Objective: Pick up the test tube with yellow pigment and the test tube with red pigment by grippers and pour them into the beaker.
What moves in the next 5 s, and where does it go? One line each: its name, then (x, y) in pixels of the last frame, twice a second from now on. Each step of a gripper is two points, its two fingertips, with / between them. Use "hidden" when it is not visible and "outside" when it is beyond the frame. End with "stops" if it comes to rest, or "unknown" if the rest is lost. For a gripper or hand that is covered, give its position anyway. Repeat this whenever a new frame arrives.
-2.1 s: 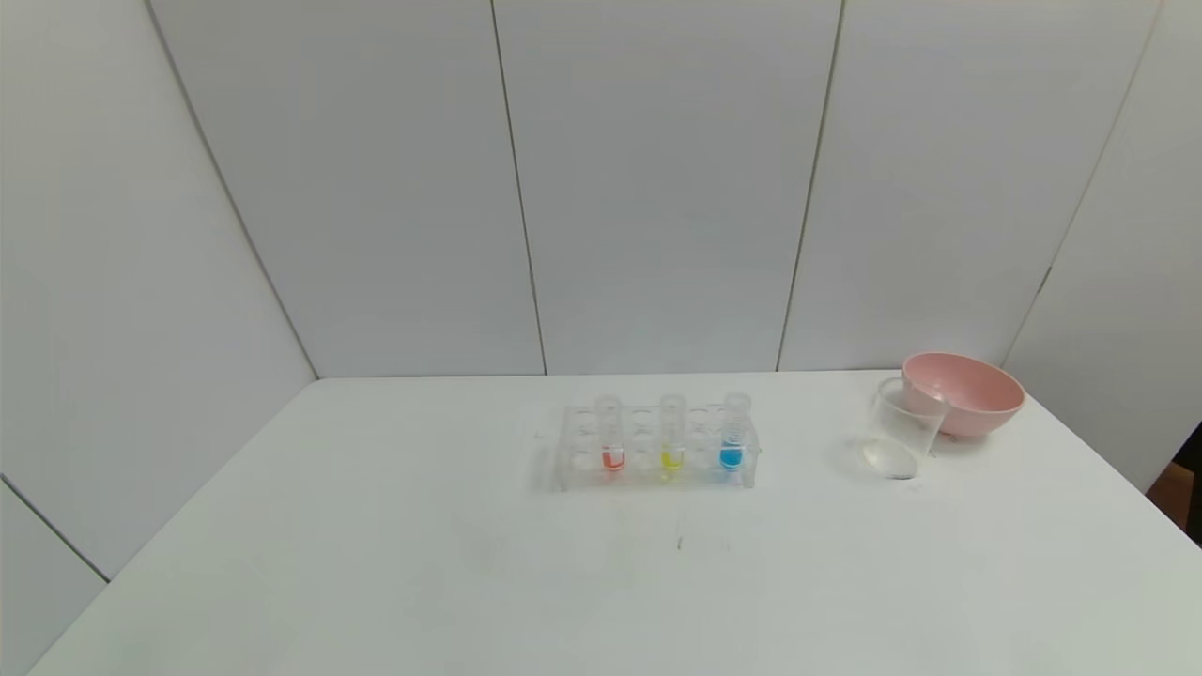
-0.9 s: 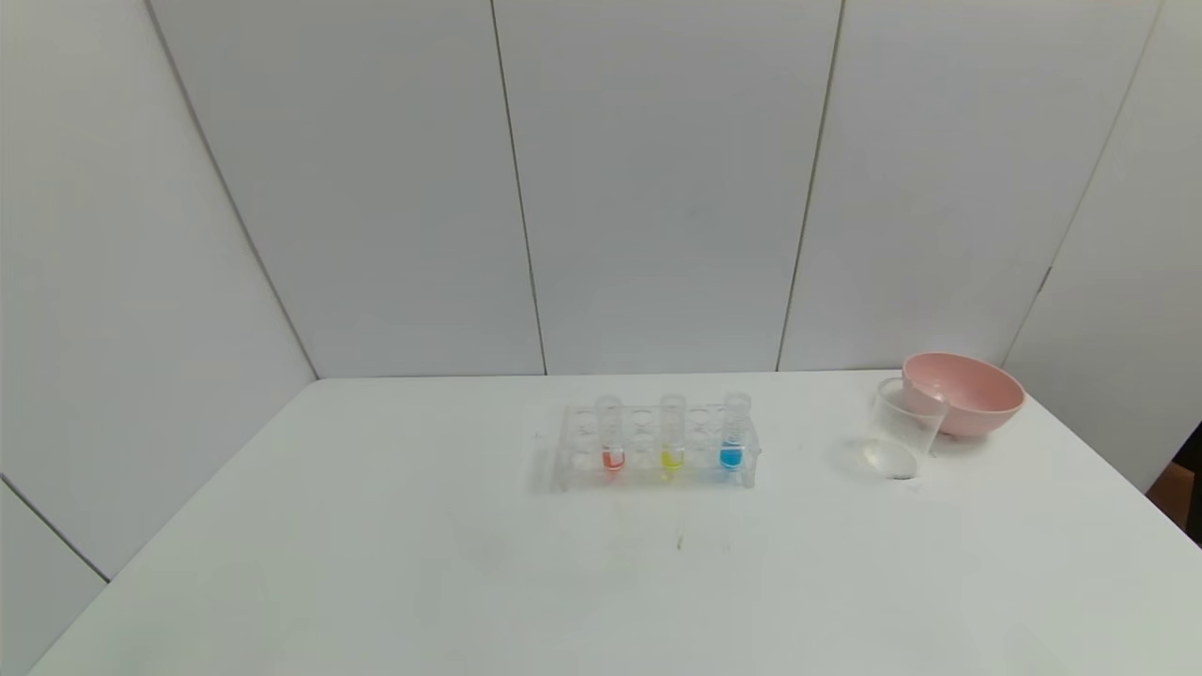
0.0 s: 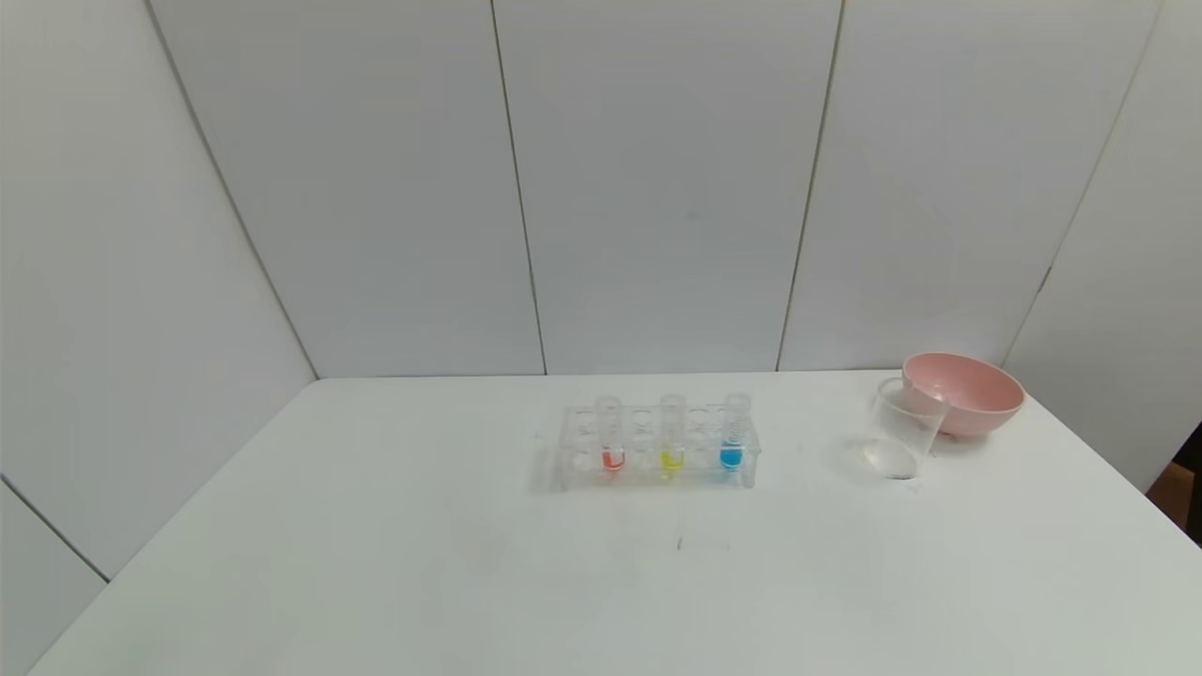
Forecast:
robot's right gripper: outside (1120, 413)/outside (865, 424)/(979, 397) (671, 494)/(783, 468) (569, 508)/(669, 483) (561, 480)/(650, 462) (565, 449)/(648, 436) (566, 431)/(645, 422) (568, 429)/(645, 420) (577, 429)/(640, 421) (603, 425)/(623, 423)

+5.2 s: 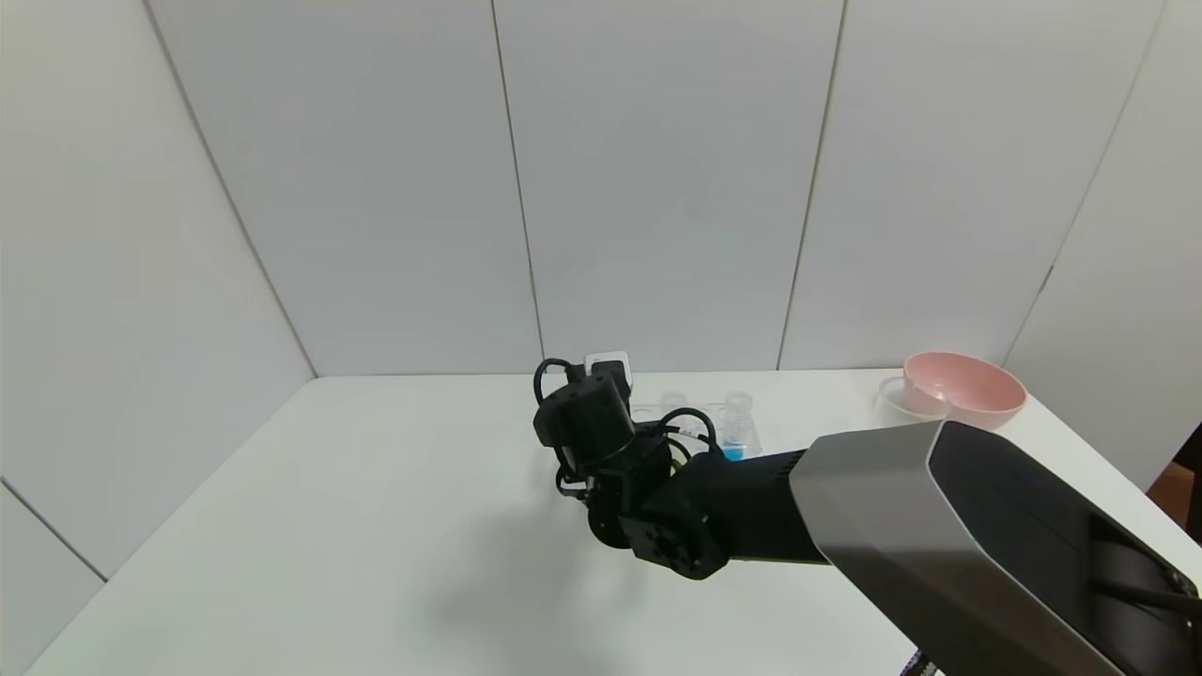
test tube with red pigment: hidden hidden hidden hidden hidden (667, 464) (810, 448) (896, 428) (982, 409) (1023, 389) (1013, 379)
robot's right gripper: (604, 425)/(625, 423) (605, 423)/(625, 421) (605, 390)/(627, 388) (602, 376)/(624, 374) (600, 404)/(622, 400) (647, 463)/(668, 452) (808, 442)/(823, 430) (948, 426)/(960, 414) (985, 403)/(995, 391) (1020, 385)/(1028, 373) (999, 371)/(1007, 358)

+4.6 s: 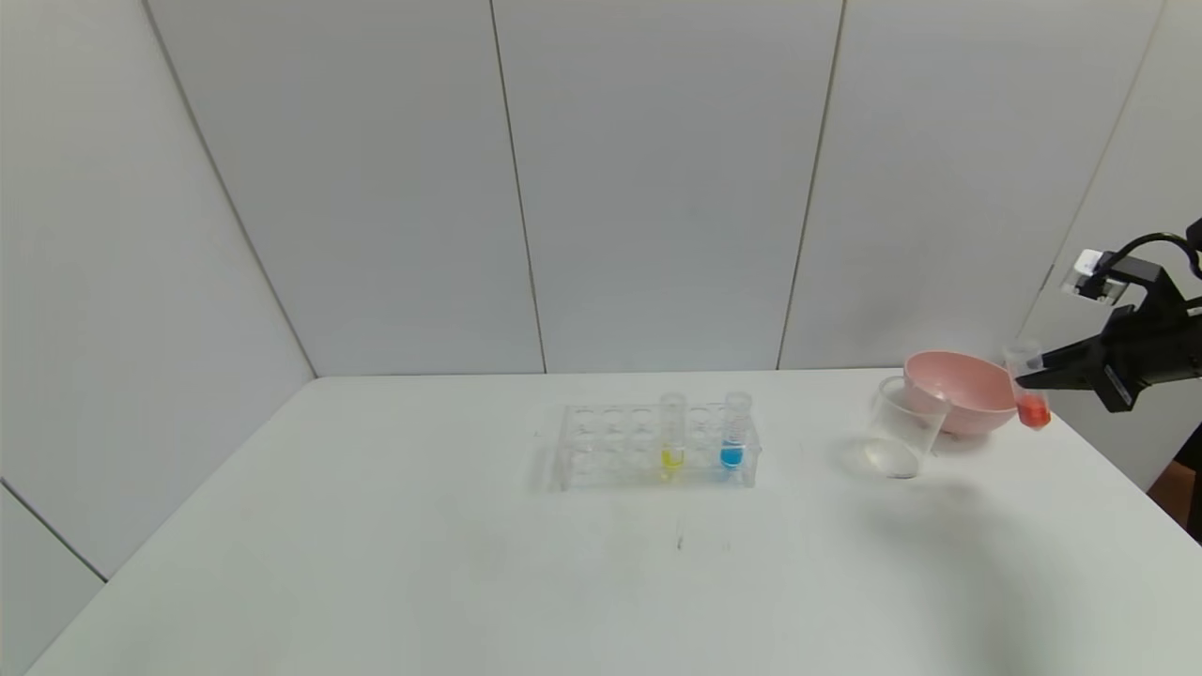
test tube with red pigment: (1027, 385) (1010, 378) (1002, 381) (996, 385) (982, 389) (983, 390) (992, 385) (998, 385) (982, 383) (993, 382) (998, 380)
robot's right gripper: (1020, 383)/(1028, 370) (998, 370)/(1005, 356) (985, 370)/(991, 354) (983, 382)/(989, 365) (969, 390)/(974, 372) (969, 391)/(974, 374) (978, 388)/(982, 370) (982, 387)/(985, 368) (963, 389)/(967, 370) (971, 388)/(974, 369) (978, 384)/(981, 365)

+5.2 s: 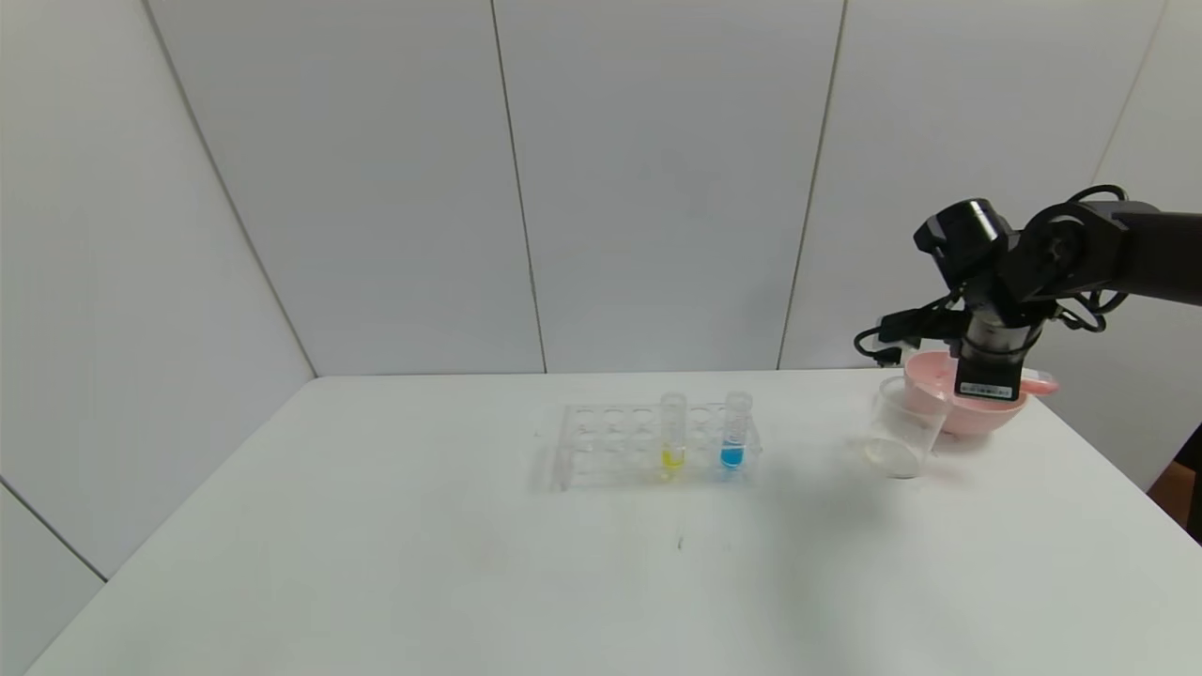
test tube with red pigment: (999, 379) (1001, 375) (999, 372) (1001, 366) (1001, 364) (1001, 361) (950, 367) (983, 321) (1006, 302) (990, 318) (979, 334)
robot's right gripper: (979, 382)/(982, 362) (981, 378)/(982, 358) (978, 377)/(978, 357) (979, 372)/(978, 351) (978, 370)/(977, 350) (981, 368)/(980, 348) (932, 369)/(940, 352) (953, 322)/(965, 310) (1008, 266)/(1025, 262) (985, 281)/(1002, 279) (975, 326)/(991, 324)

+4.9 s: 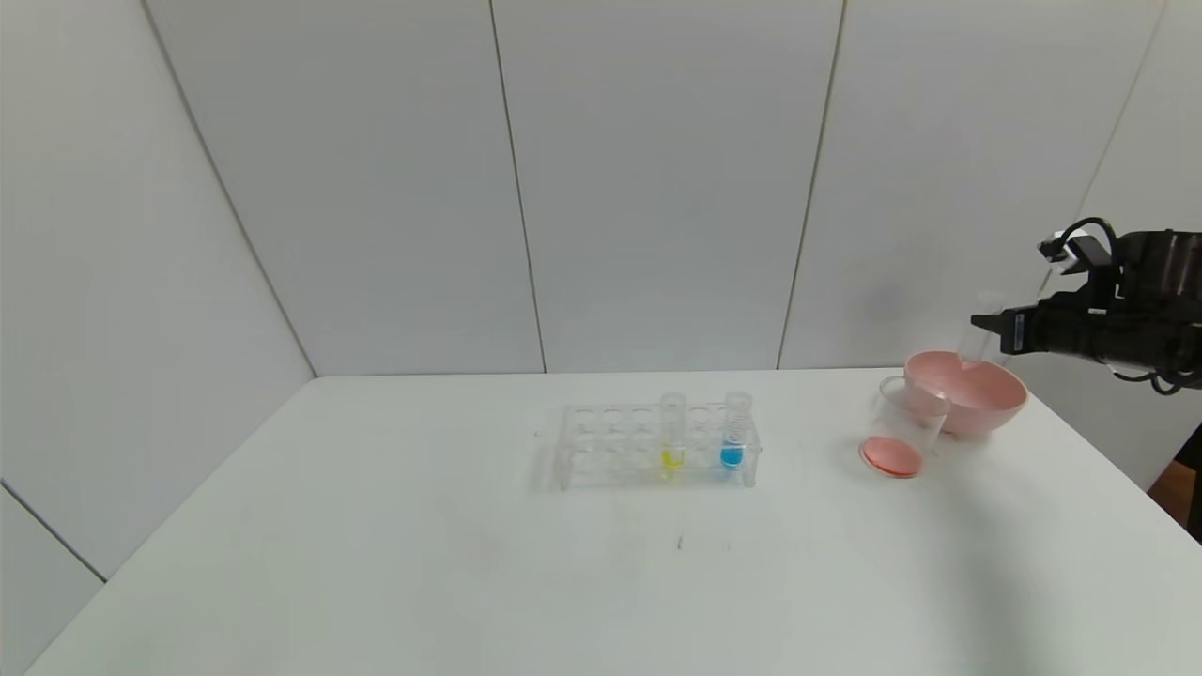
test tube with red pigment: (979, 330) (978, 347) (965, 398) (965, 400) (964, 402) (964, 404) hidden hidden hidden (964, 404) (964, 404)
robot's right gripper: (976, 317)/(992, 315) (973, 333)/(995, 331) (963, 333)/(1009, 328) (960, 334)/(1015, 328) (960, 323)/(1027, 318) (927, 309)/(1013, 310) (833, 357)/(931, 354) (747, 429)/(849, 424) (696, 452)/(788, 450) (667, 450)/(751, 448) (649, 444)/(730, 441)

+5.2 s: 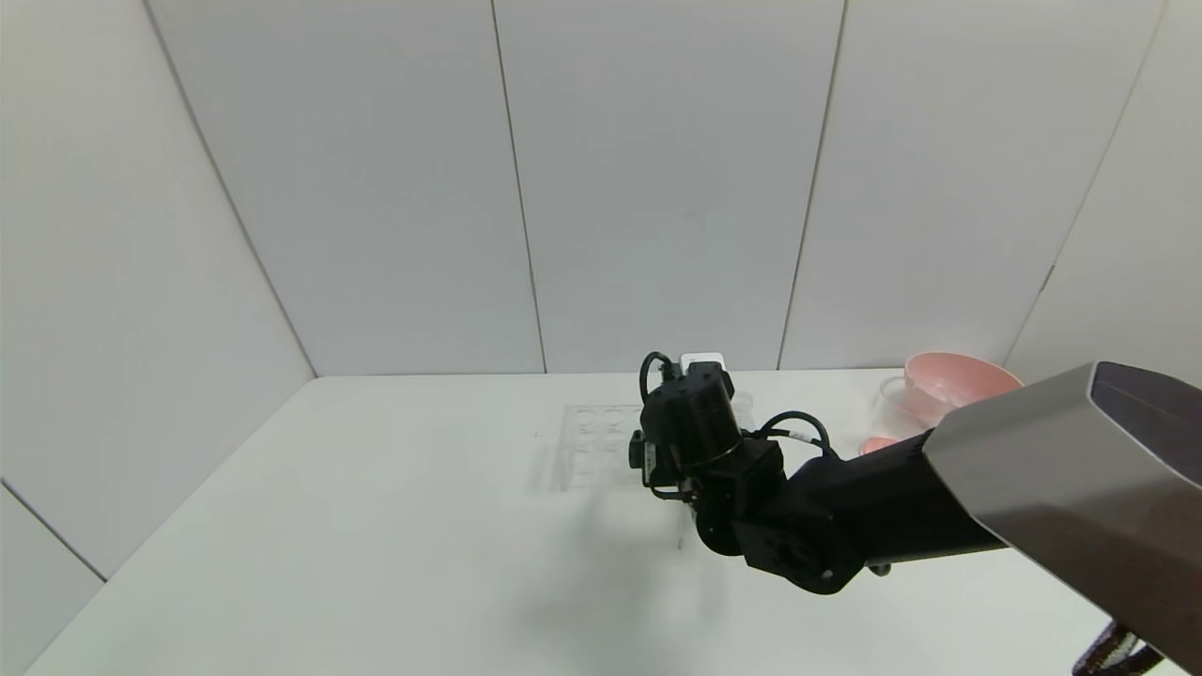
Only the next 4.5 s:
robot's right gripper: (643, 433)/(723, 430) (631, 422)/(708, 418) (633, 413)/(708, 410) (633, 413)/(707, 410) (643, 415)/(697, 413) (660, 418)/(682, 416) (661, 416)/(682, 415) (665, 381)/(687, 380) (659, 374)/(683, 369) (695, 415)/(716, 405)

